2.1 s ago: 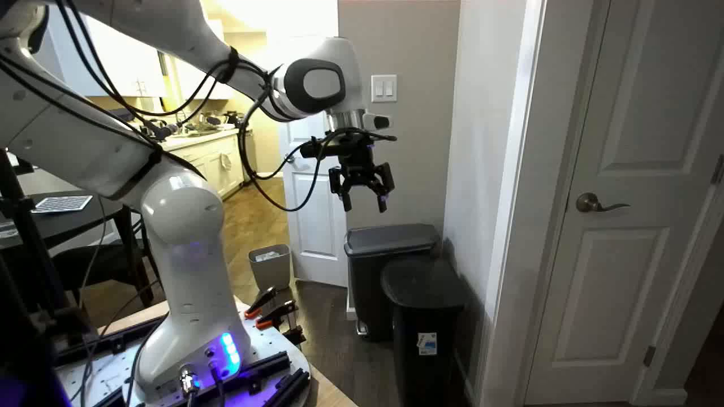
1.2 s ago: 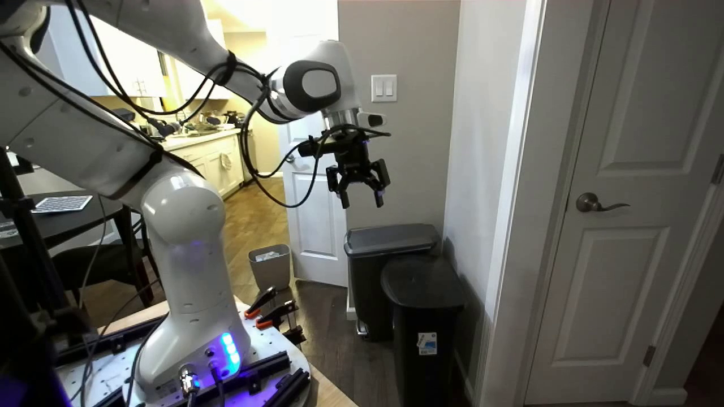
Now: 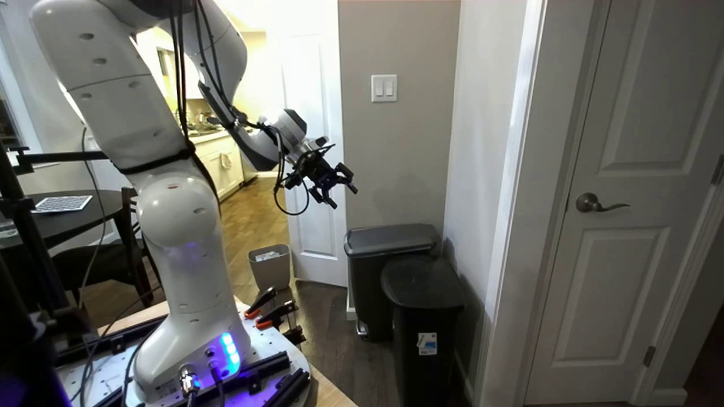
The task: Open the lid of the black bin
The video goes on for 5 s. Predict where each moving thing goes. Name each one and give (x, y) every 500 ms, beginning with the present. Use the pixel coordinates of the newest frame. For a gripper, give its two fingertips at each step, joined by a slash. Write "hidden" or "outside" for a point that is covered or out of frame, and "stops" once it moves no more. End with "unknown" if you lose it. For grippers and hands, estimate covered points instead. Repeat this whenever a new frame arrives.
gripper: (356, 193)/(338, 207) (357, 193)/(338, 207) (359, 192)/(341, 206) (372, 195)/(356, 211) (384, 212)/(370, 227) (384, 212)/(370, 227) (388, 218)/(374, 233) (396, 238)/(381, 252) (393, 247)/(379, 261) (392, 251)/(378, 265) (393, 253)/(379, 268)

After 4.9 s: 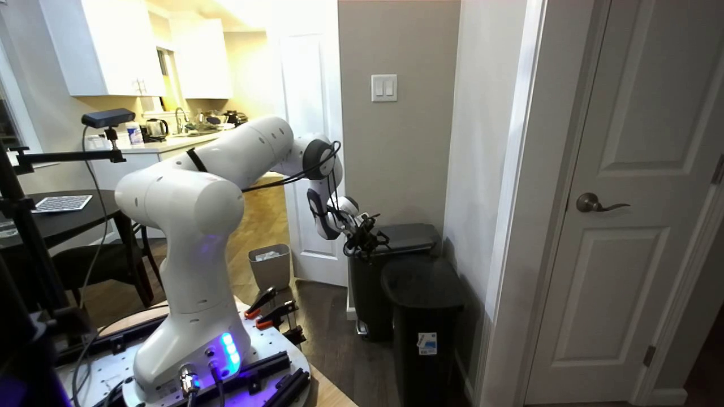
black bin lid: (422, 280) (422, 280) (422, 280) (429, 280) (430, 277) (433, 273) (435, 270) (438, 266) stops
gripper: (393, 252)/(379, 266) (392, 261)/(378, 275) (397, 265)/(383, 280) (404, 263)/(391, 279) (405, 252)/(394, 270) (411, 239)/(400, 257) (419, 231)/(408, 249) (428, 228)/(415, 246) (427, 229)/(414, 247) (427, 230)/(414, 248) (433, 224)/(420, 241)

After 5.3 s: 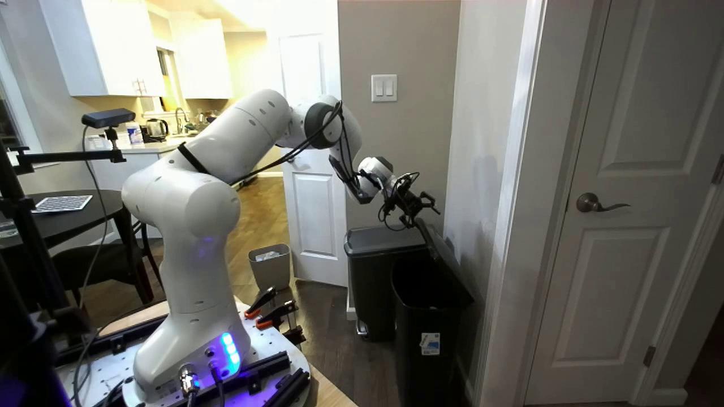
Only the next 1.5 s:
black bin lid: (443, 261) (449, 256) (458, 252) (465, 251)
gripper: (440, 214)/(425, 230) (457, 205)/(439, 218) (468, 201)/(449, 211) (470, 202)/(450, 210)

